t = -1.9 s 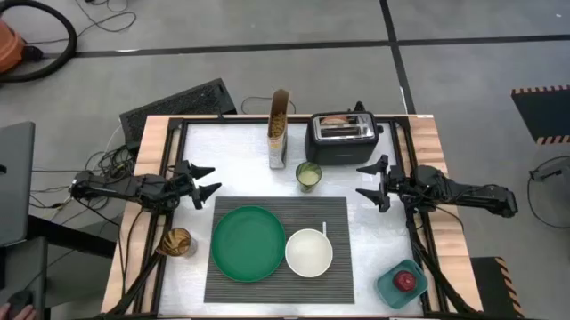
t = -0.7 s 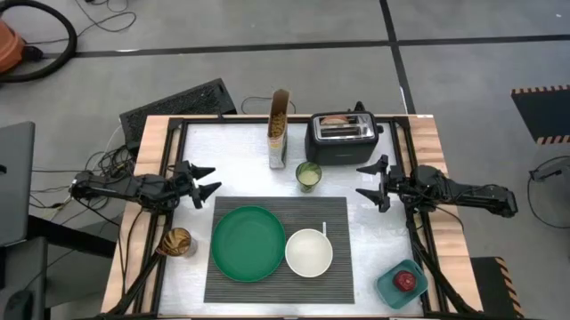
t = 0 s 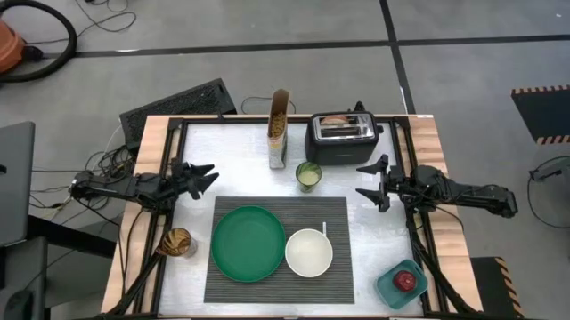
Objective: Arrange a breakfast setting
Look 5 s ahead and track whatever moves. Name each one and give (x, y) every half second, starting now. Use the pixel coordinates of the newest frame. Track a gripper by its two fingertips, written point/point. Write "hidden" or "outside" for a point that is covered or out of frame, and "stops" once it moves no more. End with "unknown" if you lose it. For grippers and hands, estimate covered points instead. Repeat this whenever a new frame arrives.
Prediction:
open cereal box: (278, 132) (278, 132) (278, 132) (278, 132) (278, 132) (278, 132) (278, 131) (278, 130) (277, 129) (273, 126) (269, 141)
robot's left gripper: (214, 166)/(218, 174) (210, 158)/(200, 159) (212, 130)/(216, 143) (255, 154)/(272, 168) (274, 158)/(292, 169) (270, 155)/(289, 163) (263, 147)/(282, 152) (267, 150)/(284, 155) (272, 151)/(278, 153) (268, 151)/(272, 153) (250, 159)/(253, 162)

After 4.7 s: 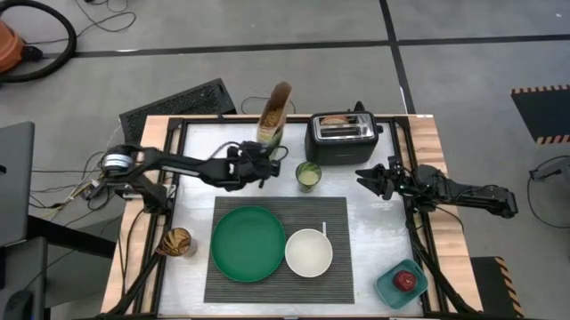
open cereal box: (272, 124) (268, 152) (264, 179) (275, 220) (279, 225) (278, 221) (276, 218) (275, 214) (274, 209) (275, 205) (278, 205)
robot's left gripper: (263, 149)/(267, 150) (235, 168)/(237, 172) (231, 190)/(232, 195) (239, 203)/(237, 209) (246, 201)/(245, 206) (249, 195)/(246, 199) (251, 185)/(249, 189) (255, 190)/(252, 194) (256, 186)/(253, 189) (259, 178)/(256, 181) (263, 184)/(259, 186)

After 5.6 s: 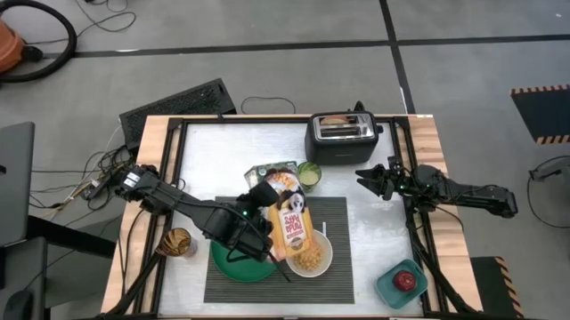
open cereal box: (282, 210) (284, 207) (283, 212) (283, 217) (283, 208) (283, 185) (272, 148) (281, 119) (286, 94) (281, 78) (267, 81)
robot's left gripper: (266, 185)/(263, 188) (267, 184)/(264, 185) (264, 191)/(260, 193) (257, 196)/(255, 200) (252, 205)/(251, 210) (250, 196)/(253, 200) (253, 171)/(258, 173) (250, 139)/(255, 140) (269, 128)/(274, 130) (270, 107)/(275, 108) (260, 107)/(265, 108)

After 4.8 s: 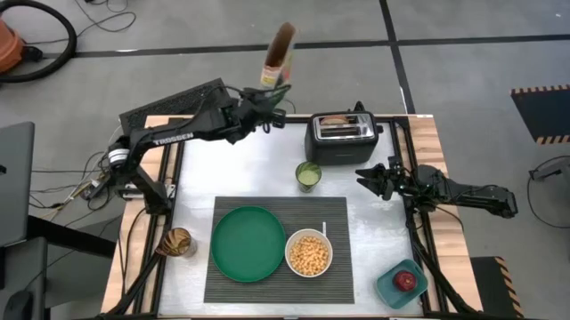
open cereal box: (276, 71) (254, 95) (245, 110) (243, 119) (247, 121) stops
robot's left gripper: (264, 102)/(268, 103) (252, 122)/(256, 123) (240, 137)/(244, 137) (243, 144)/(247, 144) (243, 145)/(247, 145) (241, 147)/(252, 148) (241, 149)/(256, 151) (243, 153)/(258, 157) (246, 177)/(261, 181) (259, 167)/(270, 174) (254, 156)/(264, 164)
robot's right gripper: (357, 180)/(355, 172) (357, 179)/(355, 172) (352, 180)/(353, 174) (352, 180)/(353, 175) (352, 180)/(353, 175) (352, 180)/(353, 175) (352, 180)/(353, 175) (352, 180)/(353, 175) (352, 180)/(353, 175) (357, 172)/(356, 167) (359, 138)/(362, 127)

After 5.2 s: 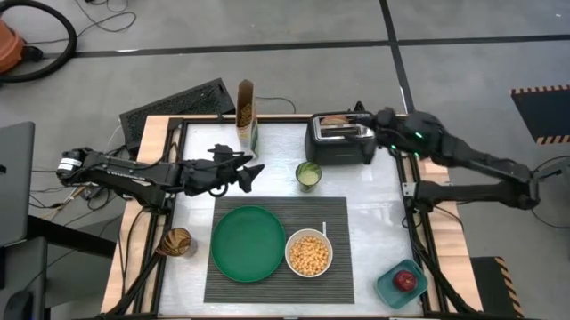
bagel half: (334, 125) (334, 125) (334, 125) (334, 120) (333, 106) (317, 112) (291, 131) (278, 139) (273, 139) (268, 143) (260, 163)
robot's left gripper: (253, 156)/(264, 165) (252, 159)/(263, 169) (250, 160)/(262, 169) (249, 158)/(261, 166) (249, 158)/(261, 166) (258, 149)/(267, 160) (261, 138)/(268, 152) (262, 140)/(269, 153) (262, 141)/(265, 147) (263, 142)/(263, 143) (255, 154)/(256, 155)
robot's right gripper: (343, 135)/(352, 119) (335, 121)/(343, 103) (332, 124)/(337, 109) (336, 121)/(337, 115) (336, 107)/(337, 105) (324, 102)/(324, 100) (301, 121)/(301, 118) (276, 137)/(276, 134) (278, 134)/(278, 131) (278, 135)/(278, 131) (298, 133)/(296, 118)

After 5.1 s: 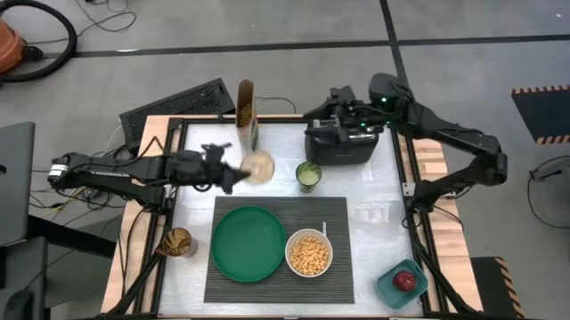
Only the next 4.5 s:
bagel half: (257, 168) (245, 217) (245, 240) (249, 243) stops
robot's left gripper: (250, 174)/(250, 174) (236, 219)/(236, 219) (237, 237)/(237, 238) (241, 242)/(241, 242) (247, 234)/(248, 238) (235, 226)/(237, 232) (207, 221)/(211, 228) (168, 253)/(163, 264) (165, 246)/(158, 260) (165, 244)/(154, 264)
robot's right gripper: (306, 132)/(304, 116) (310, 136)/(307, 120) (310, 139)/(307, 123) (310, 140)/(307, 124) (310, 140)/(307, 125) (310, 141)/(307, 125) (310, 144)/(308, 127) (311, 144)/(308, 127) (310, 142)/(308, 125) (309, 138)/(308, 120)

